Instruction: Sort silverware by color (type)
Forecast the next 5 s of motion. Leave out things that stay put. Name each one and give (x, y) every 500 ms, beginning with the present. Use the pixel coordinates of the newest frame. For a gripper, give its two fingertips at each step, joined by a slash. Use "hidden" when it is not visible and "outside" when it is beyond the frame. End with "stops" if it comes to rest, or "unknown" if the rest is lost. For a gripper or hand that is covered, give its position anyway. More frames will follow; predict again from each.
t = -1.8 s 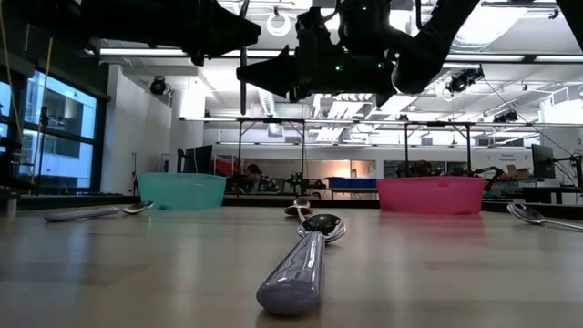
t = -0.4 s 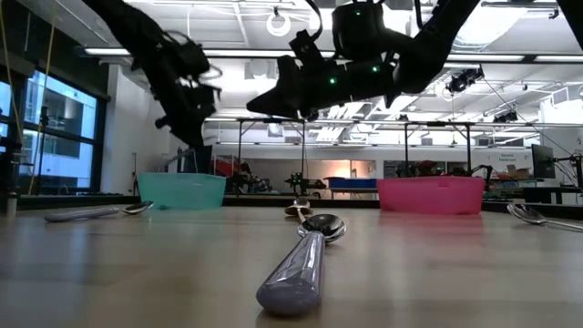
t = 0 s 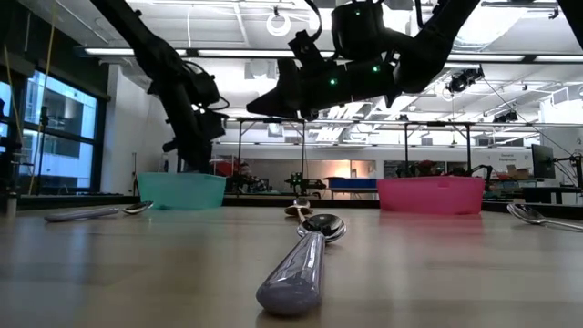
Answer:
robot's left gripper: (204, 175)/(205, 175) (203, 178)/(205, 178) (206, 163)/(208, 163) (211, 113)/(212, 113) (198, 99)/(198, 99) (194, 101)/(194, 101) (188, 94)/(187, 94) (184, 92)/(184, 92) (182, 97)/(182, 97) stops
robot's right gripper: (247, 108)/(247, 108) (248, 112)/(248, 112) (248, 112)/(248, 112) (248, 114)/(248, 114) (253, 125)/(253, 125) (264, 151)/(265, 151) (292, 190)/(300, 190) (298, 194)/(309, 196) (298, 192)/(309, 195) stops

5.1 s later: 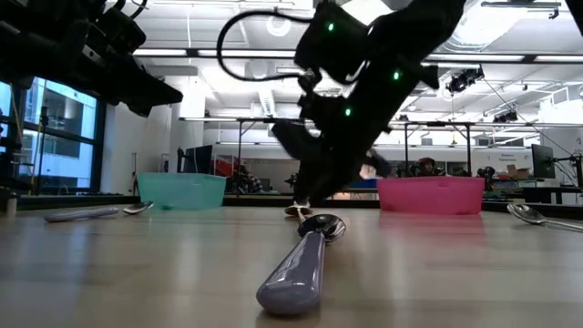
gold spoon: (300, 213) (303, 215) (313, 215) (270, 156) (228, 58) (232, 28) (234, 22) (235, 20) (226, 36) (182, 42) (102, 8)
robot's left gripper: (182, 98)/(182, 98) (182, 98)/(182, 98) (181, 91)/(181, 90) (174, 73)/(174, 72) (175, 69)/(171, 64) (190, 24)/(177, 6) (236, 4)/outside outside (235, 25)/(235, 24) (201, 42)/(200, 41) (56, 8)/(56, 6)
robot's right gripper: (297, 201)/(309, 202) (293, 218)/(304, 219) (283, 212)/(284, 212) (234, 138)/(234, 138) (208, 34)/(208, 34) outside outside outside outside (260, 45)/(261, 45) (282, 95)/(282, 95)

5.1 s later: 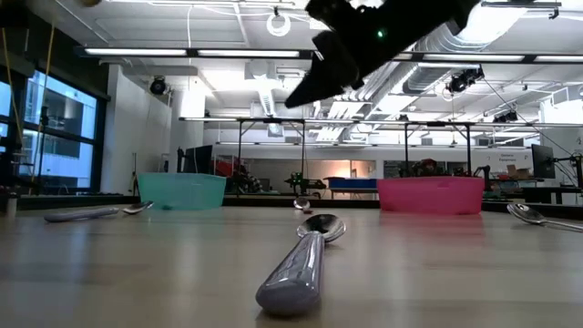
robot's left gripper: outside outside outside outside (80, 98)/(80, 97) (146, 181)/(146, 181) (191, 166)/(191, 166) (186, 144)/(186, 144) (205, 149)/(205, 149) stops
robot's right gripper: (287, 104)/(287, 104) (291, 111)/(291, 111) (292, 106)/(292, 106) (292, 108)/(292, 108) (268, 121)/(268, 121) (294, 133)/(294, 133) (301, 128)/(301, 128) (316, 143)/(316, 143) (335, 160)/(335, 160) (305, 186)/(315, 188) (302, 212)/(311, 213)

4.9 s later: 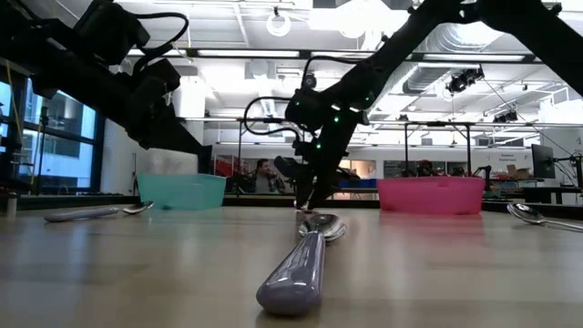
silver spoon: (303, 206) (310, 208) (357, 179) (395, 156) hidden hidden hidden hidden hidden hidden hidden
purple-handled spoon: (98, 213) (98, 213) (98, 213) (98, 213) (98, 213) (98, 213) (98, 213) (98, 213) (90, 212) (97, 198) (124, 163)
robot's left gripper: (203, 151)/(203, 151) (203, 150)/(203, 150) (202, 149)/(202, 149) (202, 149)/(202, 149) (202, 149)/(202, 149) (208, 140)/(208, 140) (172, 153)/(172, 153) (119, 176)/(121, 176) (114, 203)/(121, 206) (113, 212)/(113, 213) (147, 160)/(147, 160)
robot's right gripper: (299, 209)/(309, 210) (309, 214)/(310, 214) (326, 167)/(326, 167) (410, 161)/(410, 161) (418, 192)/(418, 192) (403, 185)/(405, 184) (338, 137)/(338, 137) (314, 111)/(314, 111) stops

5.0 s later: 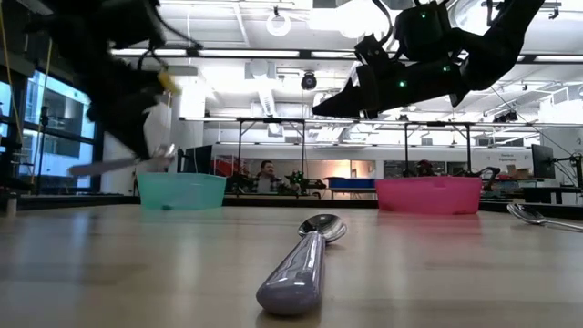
purple-handled spoon: (124, 163) (175, 142) (184, 176) hidden hidden hidden hidden hidden hidden hidden hidden
silver spoon: (546, 220) (546, 220) (546, 220) (546, 220) (546, 220) (546, 220) (546, 220) (546, 220) (544, 220) (538, 219) (531, 214)
robot's left gripper: (147, 160)/(147, 160) (188, 137)/(188, 137) (190, 174)/(190, 174) (194, 183)/(194, 183) (199, 159)/(201, 159) (217, 129)/(217, 129) (200, 139)/(200, 138) (196, 139)/(196, 139) (194, 137)/(193, 137) stops
robot's right gripper: (312, 112)/(312, 112) (314, 116)/(314, 116) (314, 119)/(314, 119) (315, 120)/(315, 120) (315, 120)/(315, 120) (324, 133)/(324, 133) (390, 172)/(390, 172) (483, 166)/(483, 166) (532, 215)/(548, 212) (532, 229)/(538, 228) (530, 218)/(530, 218)

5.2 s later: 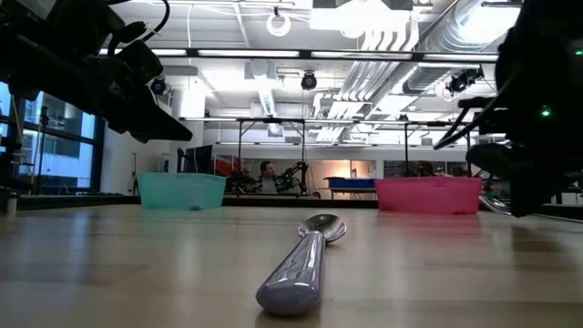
silver spoon: (528, 212) (477, 192) (414, 168) hidden hidden hidden hidden hidden hidden hidden hidden
pink plastic bin: (428, 195) (428, 195) (428, 195) (428, 195) (416, 195) (396, 195) (394, 195) (399, 195) (404, 195) (408, 195) (409, 195)
robot's right gripper: (519, 214)/(519, 214) (451, 168)/(451, 168) (405, 163)/(405, 163) (409, 204)/(409, 204) (402, 184)/(407, 183) (391, 176)/(395, 176) (385, 165)/(388, 164) (359, 158)/(360, 158) (370, 190)/(370, 190) (383, 191)/(383, 191) (406, 181)/(406, 181)

